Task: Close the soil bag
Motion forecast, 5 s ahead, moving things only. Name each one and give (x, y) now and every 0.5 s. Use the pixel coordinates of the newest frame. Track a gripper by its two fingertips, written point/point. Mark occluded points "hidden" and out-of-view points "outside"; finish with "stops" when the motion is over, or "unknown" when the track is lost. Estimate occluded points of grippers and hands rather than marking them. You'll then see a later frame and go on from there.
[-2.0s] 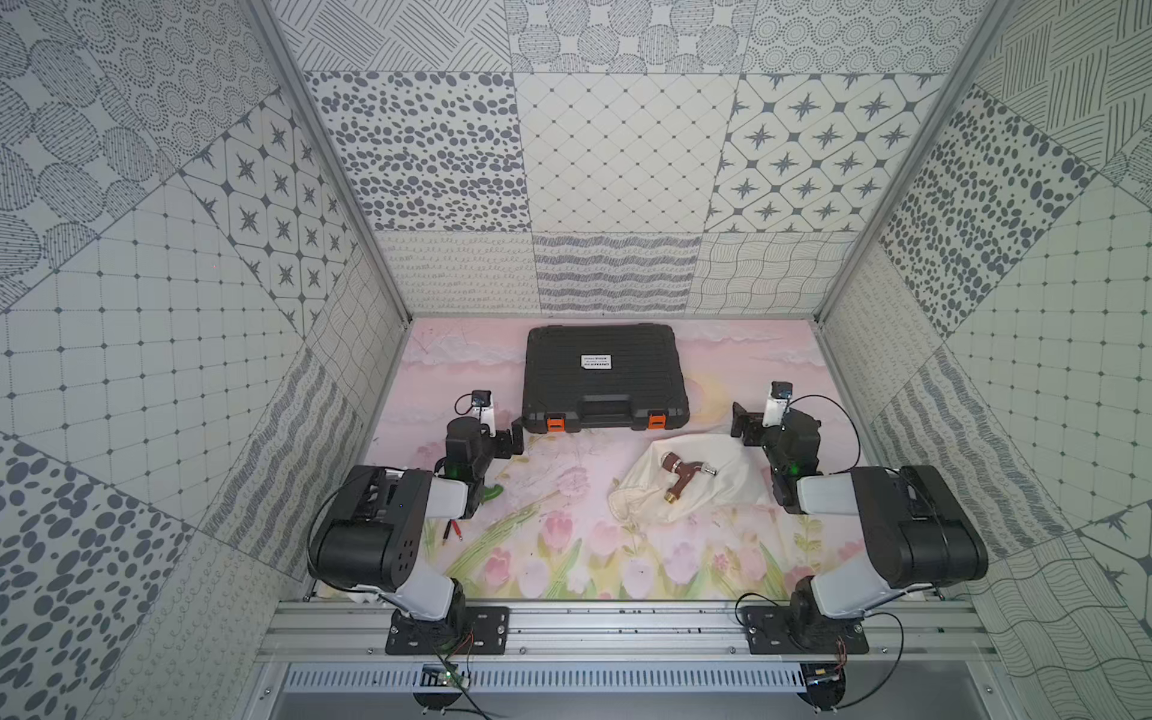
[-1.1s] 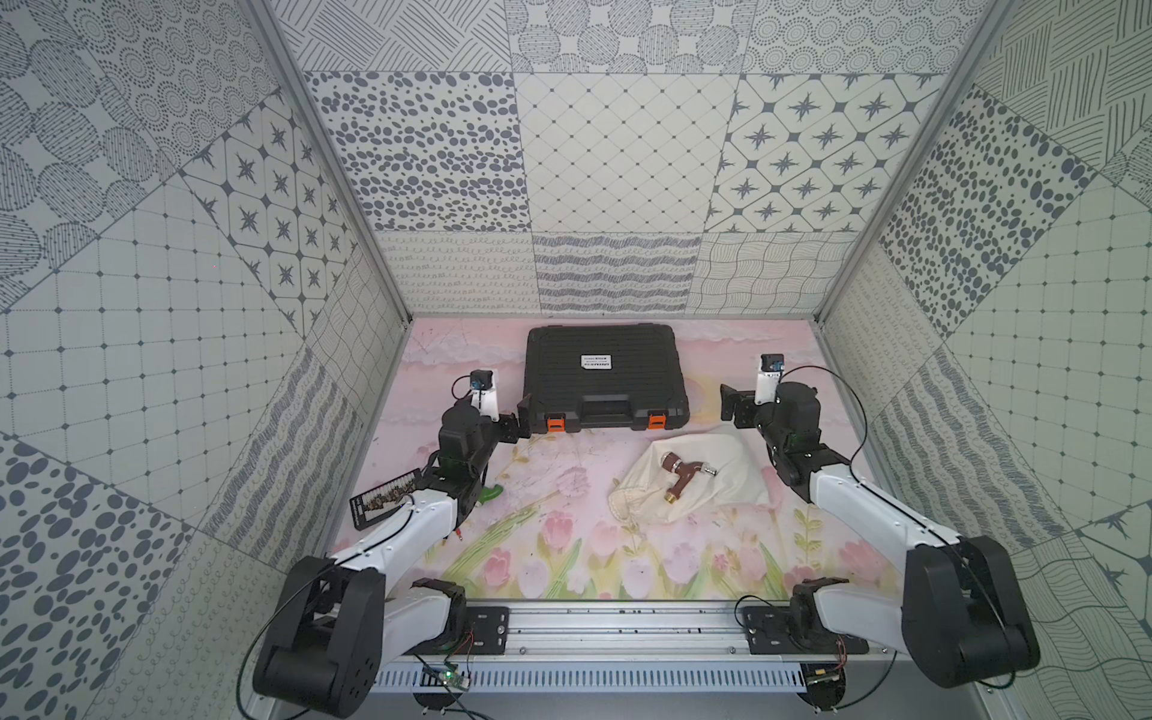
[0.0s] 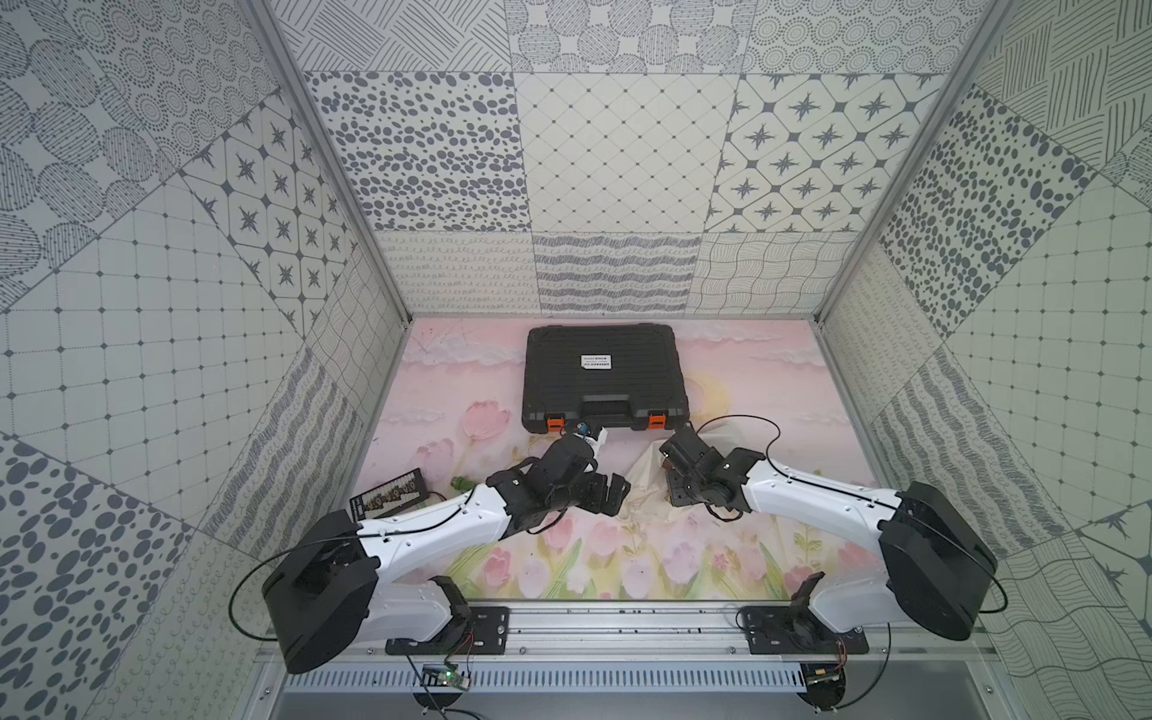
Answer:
cream cloth drawstring bag: (689, 475) (689, 475) (689, 475) (689, 475) (689, 475) (689, 475) (689, 475) (679, 474) (636, 465) (626, 439) (631, 433)
maroon spray nozzle: hidden hidden (681, 453) (767, 389) (765, 403) hidden hidden hidden (765, 403) stops
black tool case with orange latches: (605, 376) (605, 376) (605, 376) (605, 376) (605, 376) (605, 376) (605, 376) (604, 376) (601, 373) (571, 352) (567, 349)
robot's left gripper: (589, 471)/(628, 484) (589, 474)/(629, 486) (589, 471)/(628, 483) (587, 469)/(626, 480) (588, 471)/(627, 483) (603, 474)/(641, 487) (633, 476)/(664, 491) (641, 462)/(641, 462) (615, 448)/(615, 448) (607, 427)/(607, 427) (618, 395)/(618, 395)
robot's right gripper: (674, 485)/(698, 481) (671, 478)/(688, 477) (684, 459)/(693, 459) (769, 393)/(777, 396) (760, 409)/(770, 413) (735, 410)/(762, 416) (715, 442)/(747, 445) (701, 447)/(735, 447) (633, 424)/(662, 420) (629, 389)/(658, 383) (657, 431)/(682, 416)

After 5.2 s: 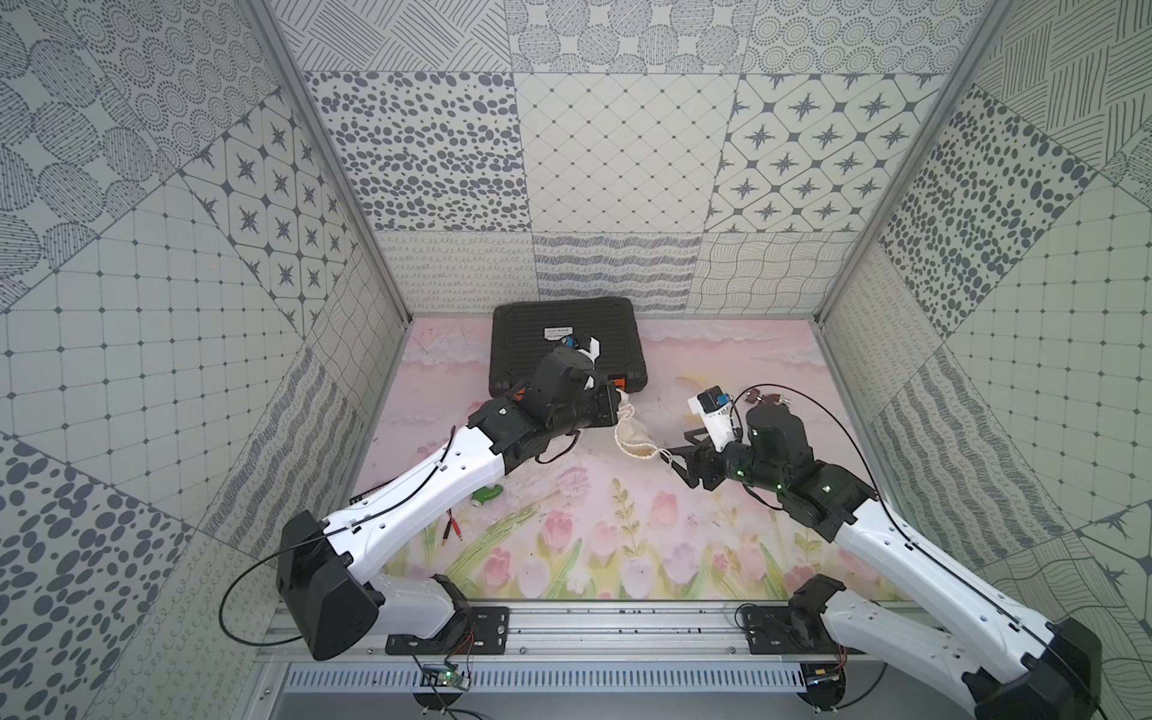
cream cloth drawstring bag: (634, 432) (633, 431) (634, 430) (632, 432) (628, 434) (631, 435) (633, 441) (632, 440) (636, 423) (641, 405) (639, 415)
robot's left gripper: (618, 394)/(618, 394) (617, 390)/(617, 390) (618, 389)/(618, 389) (600, 393)/(615, 391) (619, 390)/(649, 407) (663, 393)/(676, 412) (674, 404)/(675, 405) (624, 408)/(625, 409) (614, 418)/(629, 427) (636, 361)/(668, 386) (675, 365)/(694, 386)
robot's right gripper: (662, 454)/(685, 437) (658, 468)/(676, 448) (656, 460)/(671, 441) (668, 440)/(668, 440) (676, 403)/(676, 403) (675, 403)/(675, 403) (684, 403)/(684, 403) (650, 384)/(650, 384) (665, 330)/(665, 330) (677, 351)/(677, 351) (689, 360)/(690, 360)

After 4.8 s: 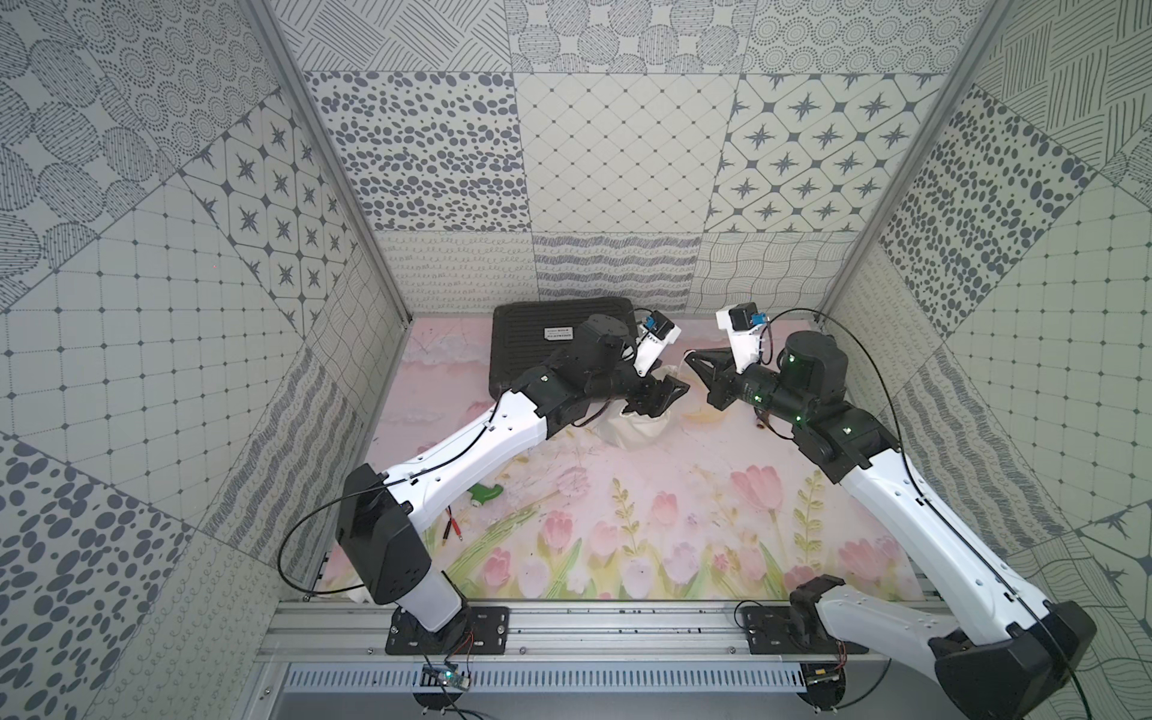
cream cloth drawstring bag: (635, 412) (645, 420) (650, 432) (651, 452) (644, 455) (641, 452) (644, 450) (648, 442) (653, 445) (652, 455) (648, 463)
robot's left gripper: (662, 362)/(687, 386) (691, 364)/(699, 375) (701, 391)/(701, 391) (698, 423)/(700, 426) (679, 430)/(682, 433) (666, 426)/(671, 429) (657, 428)/(665, 433) (661, 402)/(691, 427) (694, 402)/(710, 418) (706, 430)/(706, 430) (691, 455)/(693, 456)
robot's right gripper: (686, 356)/(686, 356) (690, 363)/(690, 363) (704, 375)/(704, 375) (718, 383)/(718, 383) (738, 383)/(738, 383) (743, 387)/(743, 387) (741, 379)/(741, 379) (728, 362)/(729, 362) (727, 366)/(727, 366) (724, 372)/(724, 372) (737, 395)/(737, 395)

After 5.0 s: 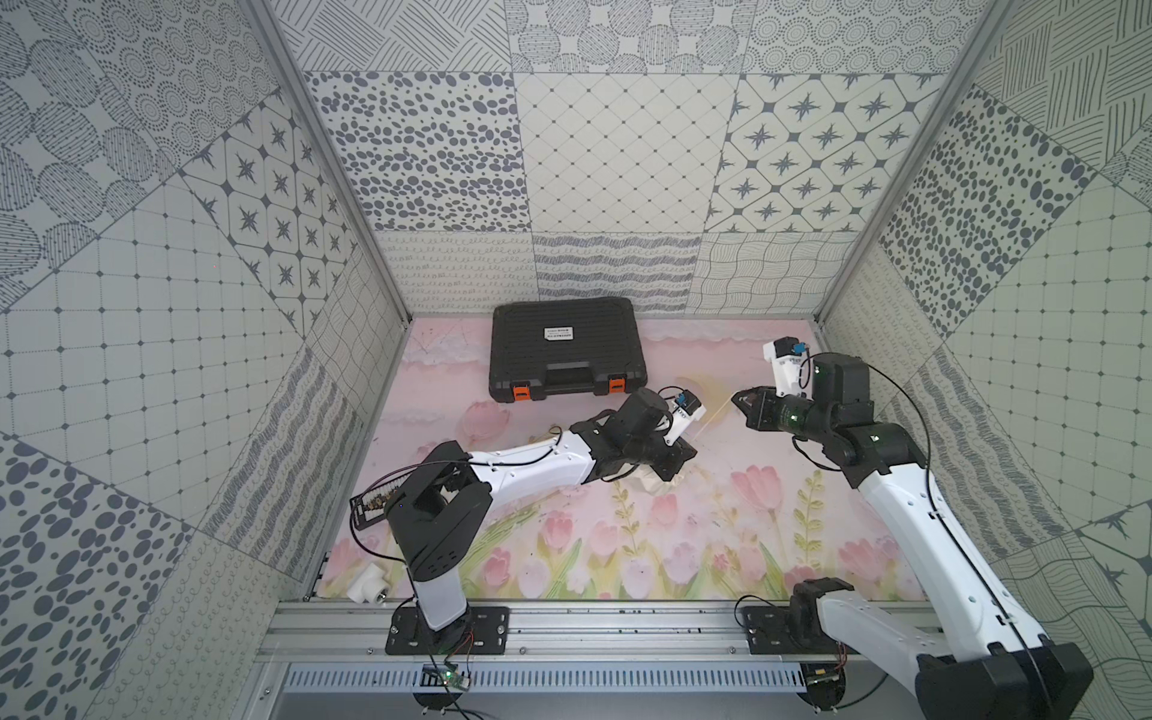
cream cloth drawstring bag: (648, 463) (644, 459) (637, 452) (617, 432) (524, 443) (561, 458) (580, 454) (577, 453) (577, 451) (583, 456) (591, 452)
robot's left gripper: (691, 455)/(693, 456) (683, 448)/(687, 451) (672, 432)/(676, 434) (600, 381)/(605, 382) (539, 349)/(544, 350) (595, 426)/(609, 431) (620, 421)/(657, 444) (652, 378)/(677, 397) (666, 390)/(667, 391) (670, 430)/(670, 430) (676, 453)/(677, 455)
robot's right gripper: (737, 395)/(737, 395) (754, 393)/(754, 393) (757, 390)/(757, 390) (691, 341)/(691, 341) (637, 313)/(637, 313) (673, 356)/(673, 356) (699, 354)/(700, 354) (699, 357)/(699, 357) (698, 359)/(698, 359) (709, 369)/(709, 369) (723, 384)/(723, 384)

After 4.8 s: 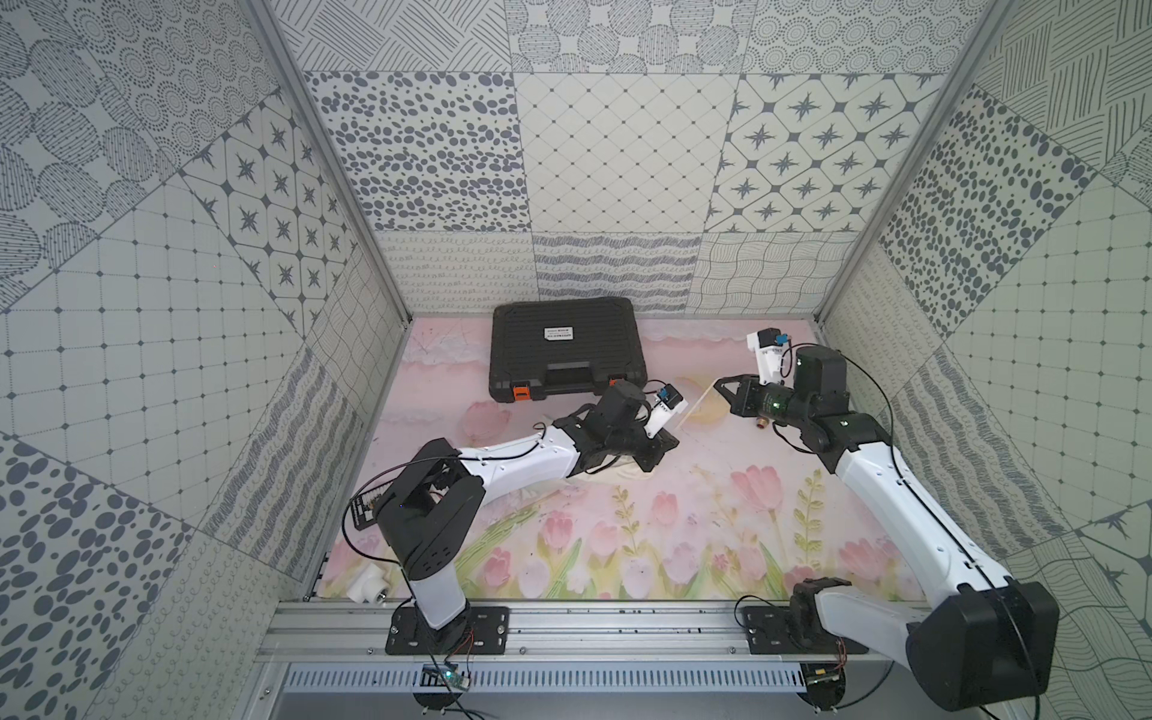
robot's left gripper: (674, 445)/(675, 447) (679, 456)/(680, 457) (683, 458)/(685, 459) (682, 460)/(683, 462) (645, 444)/(661, 455) (643, 402)/(672, 422) (681, 394)/(697, 408) (690, 424)/(690, 424) (688, 459)/(688, 459) (687, 465)/(687, 465) (692, 455)/(693, 456)
robot's right gripper: (719, 381)/(719, 381) (730, 390)/(730, 390) (738, 392)/(738, 392) (738, 392)/(738, 392) (727, 352)/(727, 352) (705, 360)/(705, 360) (706, 360)/(707, 360) (711, 364)/(711, 364) (710, 382)/(710, 382) (724, 395)/(724, 395) (736, 386)/(736, 387)

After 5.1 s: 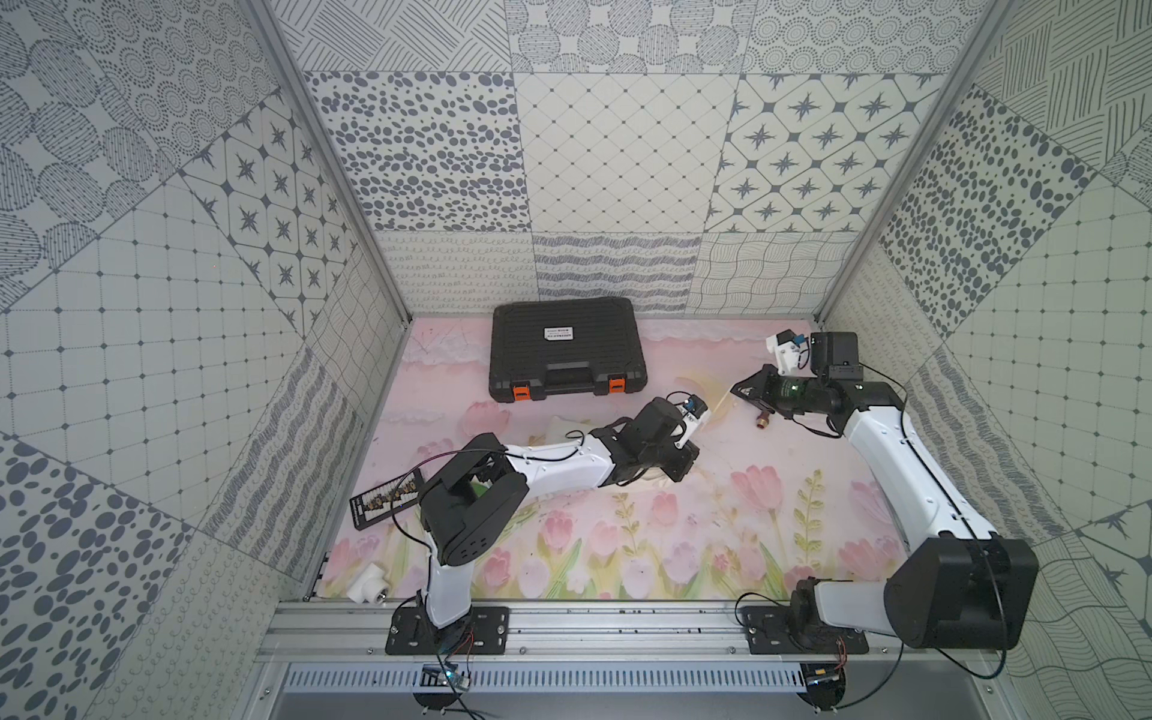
cream cloth drawstring bag: (605, 450) (606, 451) (598, 464) (589, 475) (589, 475) (589, 475) (589, 475) (589, 475) (590, 475) stops
robot's left gripper: (694, 456)/(695, 457) (690, 458)/(690, 458) (650, 445)/(650, 445) (624, 472)/(624, 472) (618, 469)/(618, 469) (619, 466)/(619, 466) (619, 466)/(619, 466) (622, 465)/(622, 465) (621, 470)/(621, 471) (639, 466)/(642, 468) (648, 466)/(652, 469)
robot's right gripper: (736, 386)/(736, 386) (734, 389)/(734, 389) (715, 372)/(718, 373) (693, 372)/(705, 370) (641, 447)/(660, 432) (630, 461)/(647, 441) (627, 460)/(641, 443) (617, 459)/(627, 446) (623, 437)/(623, 437) (653, 424)/(653, 424) (668, 428)/(668, 428)

